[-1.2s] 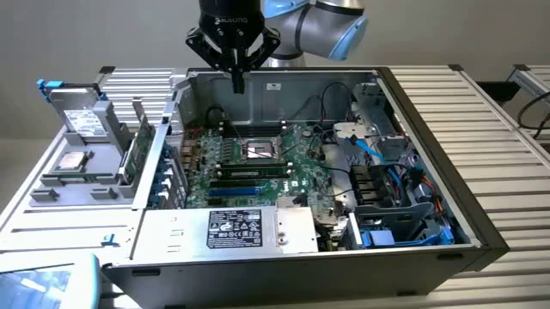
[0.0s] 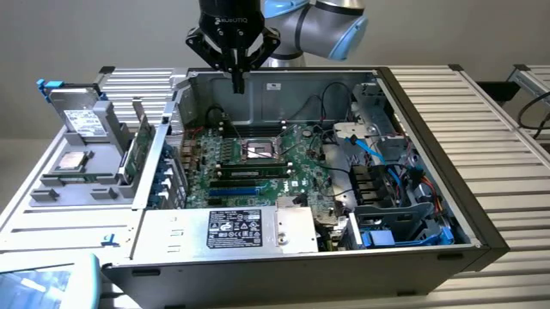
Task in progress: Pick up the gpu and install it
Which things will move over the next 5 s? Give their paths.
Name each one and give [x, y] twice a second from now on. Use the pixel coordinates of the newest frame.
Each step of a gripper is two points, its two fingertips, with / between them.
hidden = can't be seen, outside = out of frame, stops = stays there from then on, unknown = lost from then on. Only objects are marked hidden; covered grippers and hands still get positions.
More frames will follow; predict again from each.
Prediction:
gripper: [240, 90]/[239, 90] [237, 90]/[236, 90] [229, 90]/[228, 90] [218, 90]/[217, 90] [207, 90]/[206, 90] [195, 90]/[194, 90] [185, 90]/[184, 90] [172, 90]/[171, 90] [158, 90]/[156, 90] [144, 89]/[143, 89] [130, 89]/[129, 89]

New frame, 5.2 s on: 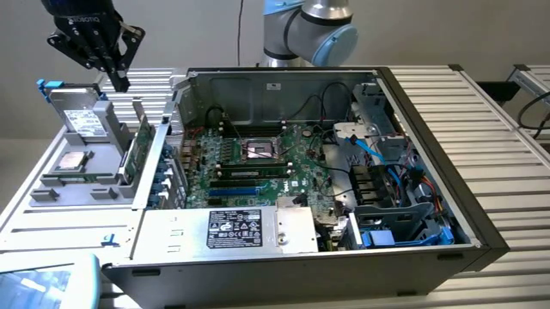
gripper: [125, 89]/[124, 89] [112, 88]/[111, 88] [107, 88]/[106, 88] [106, 89]/[105, 89] [104, 88]/[103, 88] [104, 88]/[103, 88] [104, 88]/[103, 88] [105, 88]/[103, 89] [111, 88]/[96, 89] [117, 90]/[92, 91] [118, 94]/[94, 95]

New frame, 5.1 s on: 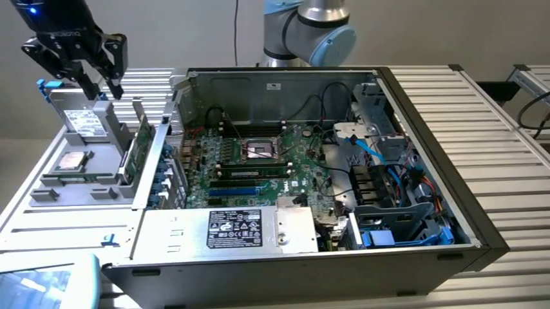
gripper: [119, 95]/[95, 96] [120, 101]/[96, 102] [121, 106]/[98, 107] [123, 111]/[100, 111] [125, 115]/[102, 115] [127, 119]/[104, 120] [129, 123]/[106, 124] [130, 128]/[108, 129] [131, 134]/[109, 134] [132, 138]/[111, 138] [133, 140]/[112, 141]

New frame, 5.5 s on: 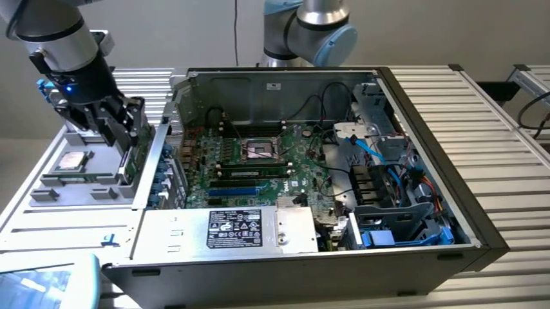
gripper: [135, 143]/[113, 143] [138, 145]/[117, 145] [138, 145]/[117, 145] [139, 146]/[118, 146] [140, 147]/[120, 147] [142, 150]/[122, 149] [143, 153]/[123, 153] stops

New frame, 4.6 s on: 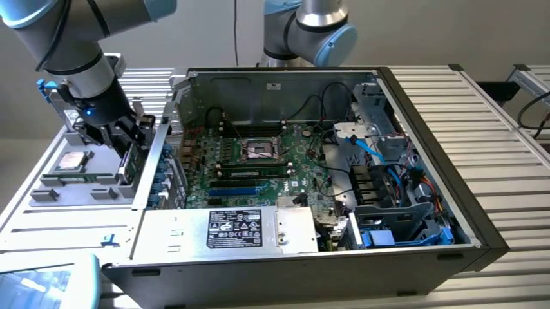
green graphics card: [137, 151] [137, 151] [137, 151] [137, 151] [137, 151] [137, 151] [137, 151] [137, 151] [136, 150] [133, 145] [129, 139]
gripper: [145, 155]/[125, 155] [146, 155]/[126, 155] [146, 155]/[126, 156] [146, 156]/[126, 156] [146, 155]/[126, 156] [146, 155]/[126, 155] [144, 156]/[129, 156] [141, 156]/[132, 156] [141, 156]/[132, 156] [140, 154]/[131, 154] [136, 146]/[127, 146]

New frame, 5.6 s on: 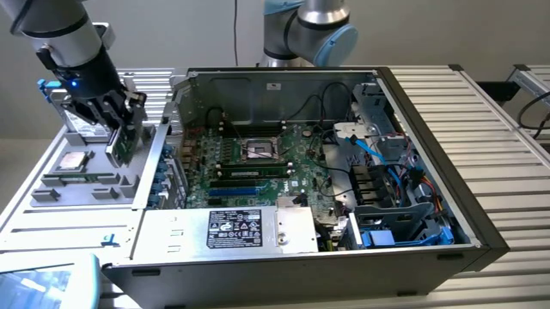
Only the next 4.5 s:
green graphics card: [125, 133] [121, 124] [116, 115] [111, 106] [107, 98] [106, 90] [113, 84] [123, 78] [135, 71] [144, 66]
gripper: [132, 136]/[122, 136] [127, 127]/[117, 127] [123, 118]/[112, 118] [118, 108]/[107, 108] [115, 98]/[104, 98] [115, 90]/[103, 89] [120, 80]/[108, 80] [131, 74]/[119, 74] [143, 68]/[130, 67] [156, 62]/[143, 61]

